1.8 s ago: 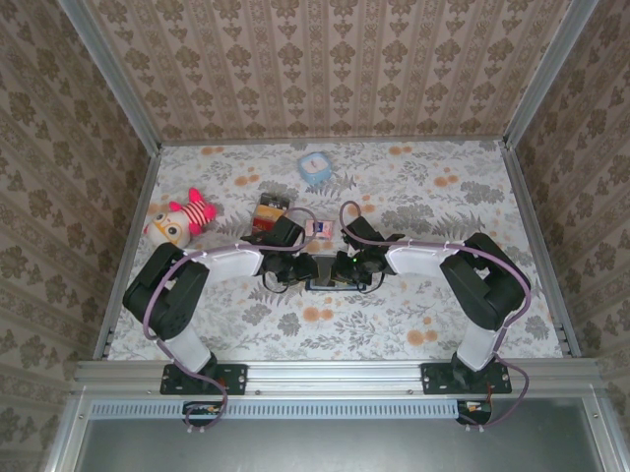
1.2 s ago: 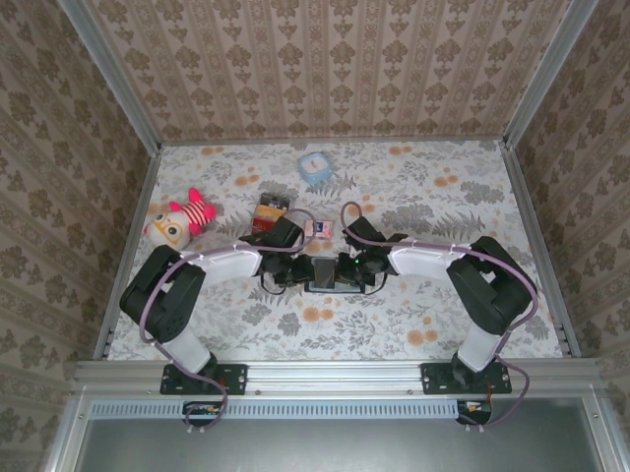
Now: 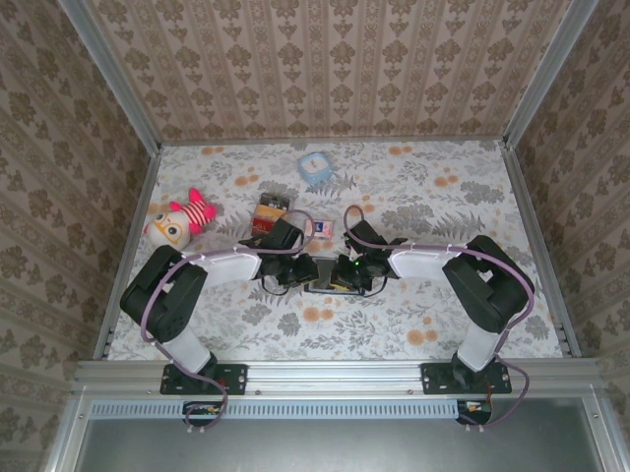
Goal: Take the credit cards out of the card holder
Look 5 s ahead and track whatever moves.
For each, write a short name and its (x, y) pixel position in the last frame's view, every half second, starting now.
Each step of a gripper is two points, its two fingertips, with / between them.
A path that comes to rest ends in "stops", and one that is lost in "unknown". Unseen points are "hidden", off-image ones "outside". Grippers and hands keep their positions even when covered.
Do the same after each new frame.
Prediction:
plain black card: (324, 273) (326, 273) (329, 273) (332, 274) (343, 273) (345, 259) (333, 228) (325, 220) (318, 219) (297, 221) (284, 208)
robot's left gripper: (311, 280)/(316, 278) (310, 279)/(314, 277) (313, 272)/(316, 271) (316, 273)/(319, 272) (315, 273)/(319, 272) (309, 253)/(324, 248) (309, 225)/(324, 216) (319, 217)/(322, 214) (316, 215)/(316, 215) (285, 227)/(286, 227) (276, 202)/(276, 202)
robot's right gripper: (333, 284)/(335, 285) (338, 284)/(340, 285) (341, 284)/(341, 284) (342, 283)/(342, 283) (352, 282)/(352, 282) (353, 268)/(353, 268) (342, 237)/(342, 237) (336, 229)/(336, 229) (335, 229)/(341, 236) (353, 236)/(376, 245) (356, 237)/(383, 246)

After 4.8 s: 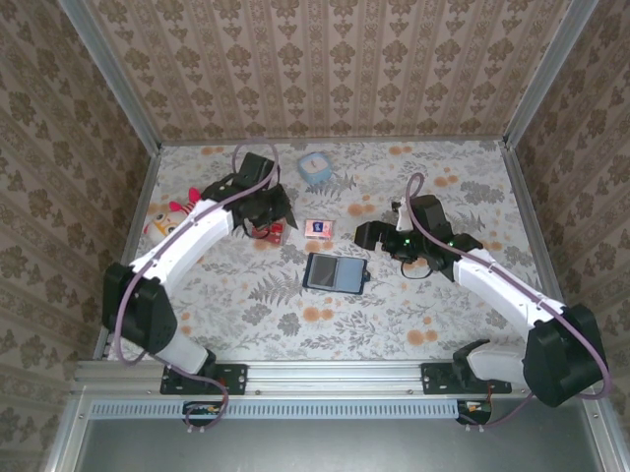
plain black card: (287, 214) (279, 200) stops
robot's left gripper: (283, 211)/(283, 211) (274, 199)/(274, 199) (274, 196)/(274, 196) (275, 196)/(276, 196) (271, 203)/(272, 203) (270, 209)/(275, 198) (254, 206)/(270, 184) (225, 227)/(253, 204) (232, 241)/(261, 224) (241, 250)/(270, 234) (265, 254)/(286, 243)
robot's right gripper: (356, 237)/(382, 247) (357, 234)/(384, 242) (355, 235)/(382, 242) (354, 236)/(380, 244) (353, 237)/(379, 246) (352, 238)/(377, 247) (343, 244)/(369, 250) (312, 264)/(335, 264) (321, 270)/(344, 270) (328, 272)/(345, 271) (332, 271)/(346, 271)

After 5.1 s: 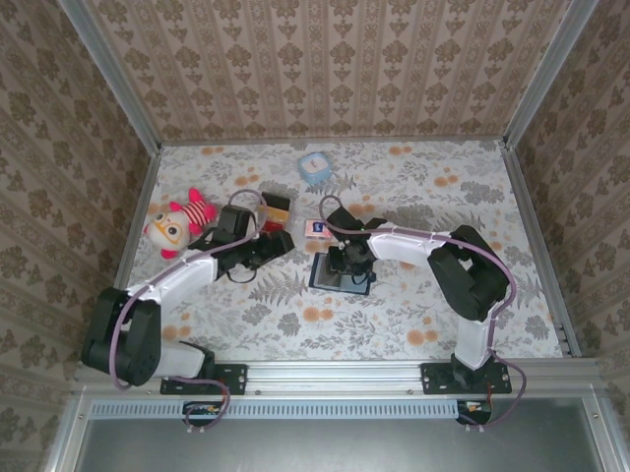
robot's left gripper: (272, 255)/(291, 245) (296, 260)/(306, 255) (315, 269)/(323, 267) (319, 278)/(327, 275) (317, 281)/(325, 278) (318, 281)/(325, 278) (320, 281)/(325, 279) (321, 280)/(328, 276) (322, 280)/(327, 276) (327, 271)/(331, 268) (324, 273)/(325, 272)

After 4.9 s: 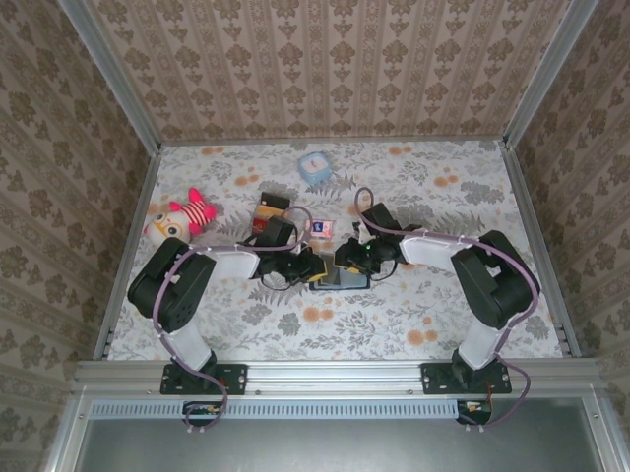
black card with white print: (330, 269) (329, 268) (339, 267) (344, 267) (345, 267) (353, 267) (357, 267) (355, 268) stops
robot's left gripper: (324, 274)/(326, 273) (320, 271)/(328, 266) (341, 259)/(353, 254) (337, 260)/(347, 255) (323, 271)/(329, 267) (331, 265)/(337, 262) (335, 269)/(340, 266) (330, 272)/(335, 270) (333, 269)/(339, 267) stops
robot's right gripper: (336, 264)/(345, 268) (345, 256)/(359, 261) (366, 244)/(381, 251) (367, 250)/(378, 255) (346, 260)/(351, 261) (350, 261)/(357, 262) (356, 257)/(364, 258) (361, 264)/(369, 265) (360, 267)/(365, 268) stops

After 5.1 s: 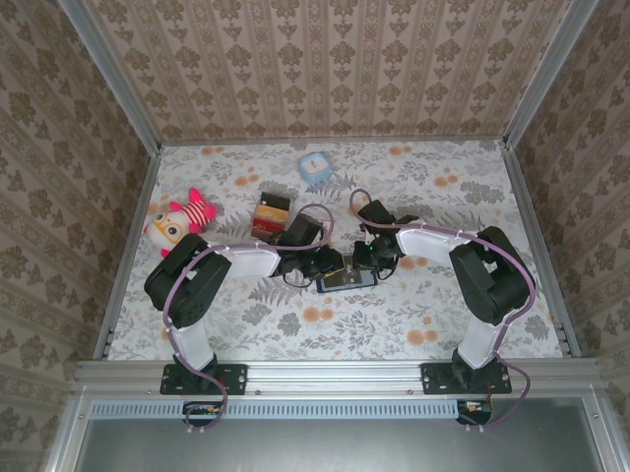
black card with white print: (351, 268) (351, 268) (346, 269) (341, 258) (336, 245) (331, 231) (328, 218) (328, 218) (324, 220) (301, 210) (276, 195)
robot's left gripper: (336, 270)/(342, 267) (339, 268)/(341, 267) (335, 270)/(335, 269) (321, 265)/(321, 265) (313, 258)/(313, 258) (318, 233)/(318, 233) (319, 219)/(319, 219) (314, 223)/(314, 222) (258, 242)/(274, 229) (229, 245)/(253, 223) (220, 249)/(244, 228)
robot's right gripper: (357, 268)/(363, 268) (358, 268)/(363, 268) (359, 267)/(364, 267) (357, 264)/(363, 265) (336, 248)/(348, 253) (332, 222)/(341, 237) (333, 222)/(336, 231) (334, 223)/(334, 223) (333, 225)/(333, 225) (307, 213)/(307, 213) (281, 201)/(281, 201)

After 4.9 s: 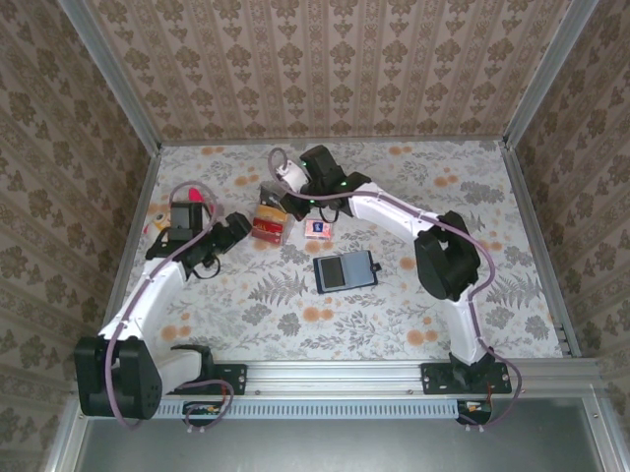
navy card holder: (345, 271) (345, 271) (345, 271) (345, 271) (345, 271) (344, 273) (342, 274) (339, 275) (336, 277) stops
robot's left gripper: (221, 248)/(245, 227) (222, 253)/(246, 232) (225, 253)/(248, 231) (231, 253)/(252, 231) (250, 256)/(274, 239) (271, 261)/(299, 249) (271, 261)/(300, 249) (278, 266)/(303, 254) (304, 275)/(312, 271) (307, 282)/(311, 280) (309, 282)/(312, 281)
robot's right gripper: (283, 202)/(283, 202) (281, 200)/(281, 200) (283, 198)/(283, 197) (281, 201)/(284, 194) (303, 207)/(318, 198) (340, 267)/(357, 268) (335, 275)/(346, 277) (327, 282)/(336, 285) (327, 275)/(336, 278) stops

